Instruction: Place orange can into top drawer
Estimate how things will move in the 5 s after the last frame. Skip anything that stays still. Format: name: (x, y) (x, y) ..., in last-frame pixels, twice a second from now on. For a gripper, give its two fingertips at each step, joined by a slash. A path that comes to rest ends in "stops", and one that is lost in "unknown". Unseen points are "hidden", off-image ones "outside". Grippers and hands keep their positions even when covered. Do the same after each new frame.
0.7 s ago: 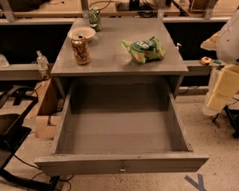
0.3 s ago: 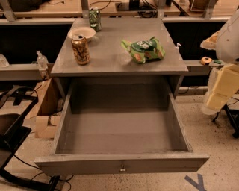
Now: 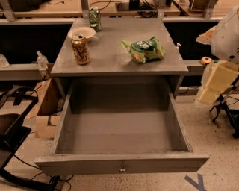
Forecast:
robot gripper: (202, 104)/(197, 40) (181, 83)/(192, 28) (160, 61)/(181, 15) (144, 46)/(171, 6) (136, 45)/(164, 6) (120, 45)/(146, 12) (103, 45)/(127, 18) (88, 46)/(110, 23) (77, 47)/(99, 25) (68, 49)/(85, 31) (66, 49)/(75, 38)

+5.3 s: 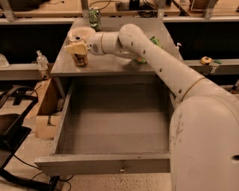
orange can: (78, 51) (77, 51) (80, 56) (86, 63) (93, 70) (98, 83) (104, 97) (105, 107) (95, 111) (92, 115) (92, 115)
robot gripper: (66, 48)/(71, 40) (66, 47)/(70, 40) (69, 52)/(73, 44) (74, 59)/(79, 50) (80, 66)/(84, 56) (86, 81)/(91, 71) (93, 96)/(98, 85) (95, 107)/(99, 96) (86, 113)/(90, 101) (83, 117)/(87, 105) (82, 117)/(86, 105)

